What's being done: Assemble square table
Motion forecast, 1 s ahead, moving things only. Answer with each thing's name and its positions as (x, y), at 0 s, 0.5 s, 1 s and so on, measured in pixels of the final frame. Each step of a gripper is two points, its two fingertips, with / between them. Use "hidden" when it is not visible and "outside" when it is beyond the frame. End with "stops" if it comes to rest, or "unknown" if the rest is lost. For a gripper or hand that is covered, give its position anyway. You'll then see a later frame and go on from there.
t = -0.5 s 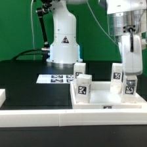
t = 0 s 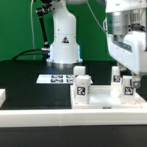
gripper: (124, 78)/(135, 86) (122, 79)/(139, 86) (121, 79)/(138, 86)

